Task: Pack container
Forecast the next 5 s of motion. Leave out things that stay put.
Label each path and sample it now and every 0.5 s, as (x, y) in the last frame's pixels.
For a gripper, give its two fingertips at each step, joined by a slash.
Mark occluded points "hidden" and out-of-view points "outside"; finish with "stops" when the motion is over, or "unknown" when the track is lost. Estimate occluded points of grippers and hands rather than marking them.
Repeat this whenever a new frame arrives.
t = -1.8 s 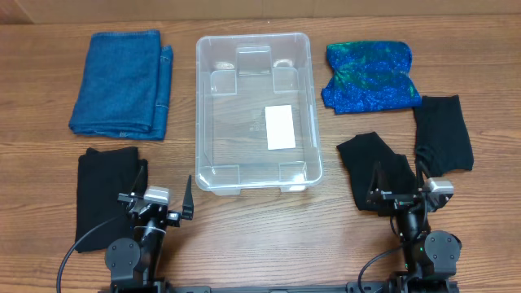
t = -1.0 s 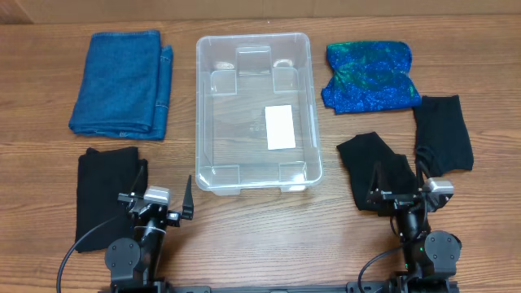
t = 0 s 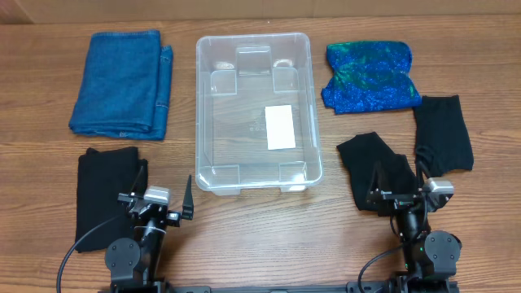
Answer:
robot's right gripper: (378, 165)/(418, 166) (378, 165)/(418, 166) (374, 164)/(413, 163) (384, 156)/(427, 158) (359, 128)/(395, 133) (401, 63)/(407, 64) (403, 59)/(403, 59) (397, 83)/(397, 83) (394, 103)/(394, 103) (359, 96)/(359, 96) (388, 68)/(388, 68)

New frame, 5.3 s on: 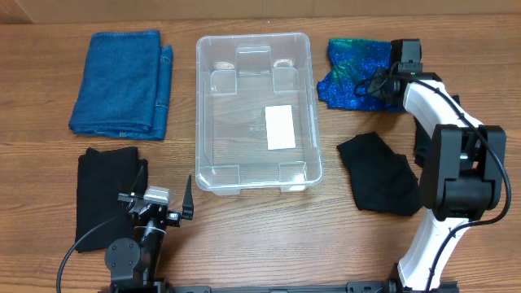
blue-green sequin cloth: (366, 75) (362, 74) (361, 74) (361, 74) (360, 73) (356, 71) (373, 63) (330, 65) (272, 70) (251, 79) (255, 91)
robot's right gripper: (386, 92)/(386, 92) (360, 85)/(360, 85) (409, 68)/(429, 76) (381, 81)/(403, 90) (379, 83)/(402, 92) (364, 81)/(386, 89) (378, 77)/(378, 77) (415, 25)/(415, 25) (285, 51)/(285, 51) (257, 79)/(258, 79) (247, 77)/(247, 77)

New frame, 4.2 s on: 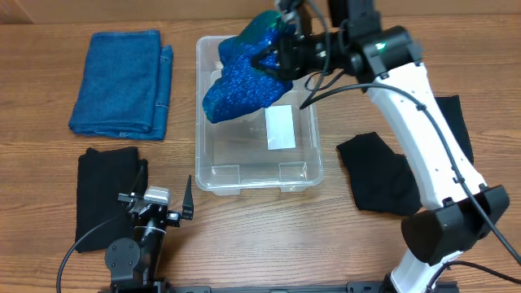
blue-green sequin cloth: (248, 72) (252, 84) (256, 95) (260, 105) (260, 105) (259, 105) (258, 106) stops
robot's right gripper: (257, 68)/(258, 68) (253, 80)/(254, 80) (245, 87)/(252, 85) (284, 55)/(310, 47) (299, 99)/(299, 99) (275, 119)/(275, 119) (254, 123)/(254, 123) (284, 79)/(284, 79) (265, 102)/(265, 102) (271, 89)/(271, 89) (267, 145)/(267, 145)

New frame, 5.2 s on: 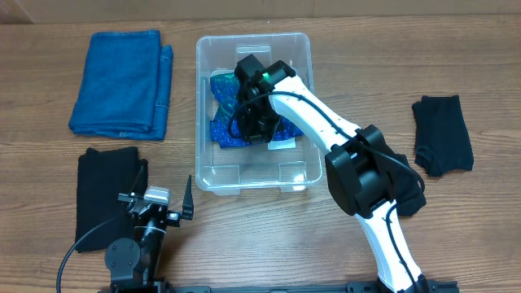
black folded cloth: (380, 176) (380, 176) (380, 176) (380, 176) (380, 175) (370, 172) (330, 159) (290, 146) (260, 148) (250, 153) (264, 154)
robot's right gripper: (256, 144)/(256, 144) (250, 128)/(250, 128) (397, 90)/(451, 100) (402, 167)/(424, 206) (385, 186)/(397, 224) (386, 172)/(393, 209) (390, 167)/(390, 168) (321, 119)/(322, 120) (254, 147)/(255, 147) (240, 153)/(247, 153) (283, 133)/(321, 136)

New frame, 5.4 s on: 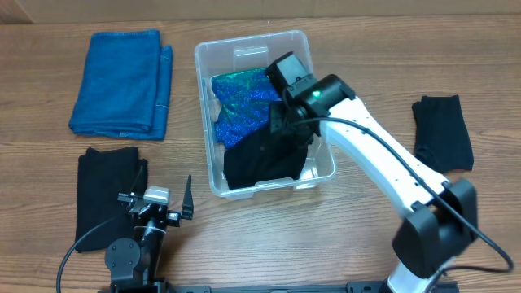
black folded cloth: (265, 155) (264, 157) (262, 159) (261, 161) (262, 161) (263, 161) (263, 160) (260, 157) (258, 153) (258, 147) (259, 146)
robot's right gripper: (289, 128)/(293, 128) (298, 154)/(301, 154) (298, 160)/(301, 160) (281, 189)/(284, 189) (270, 163)/(291, 161) (316, 114)/(357, 107) (318, 124)/(337, 119) (320, 121)/(328, 119) (319, 114)/(321, 114) (320, 111)/(321, 111) (315, 111)/(338, 109)

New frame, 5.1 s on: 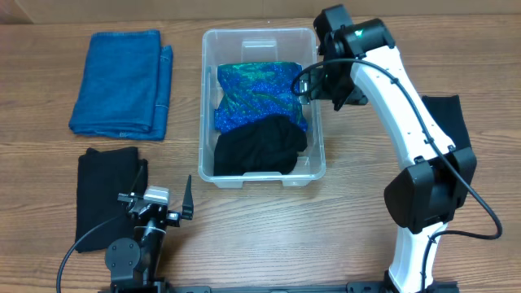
black folded cloth: (443, 135) (443, 135) (443, 135) (443, 135) (443, 135) (440, 135) (439, 134) (437, 130) (407, 100) (275, 122) (261, 137)
robot's right gripper: (312, 106)/(352, 105) (478, 109)/(505, 148) (455, 135)/(467, 173) (449, 138)/(460, 175) (448, 147)/(459, 183) (442, 137)/(454, 173) (440, 138)/(451, 174) (439, 146)/(441, 156) (418, 94)/(418, 94) (291, 123)/(291, 123) (257, 139)/(258, 139)

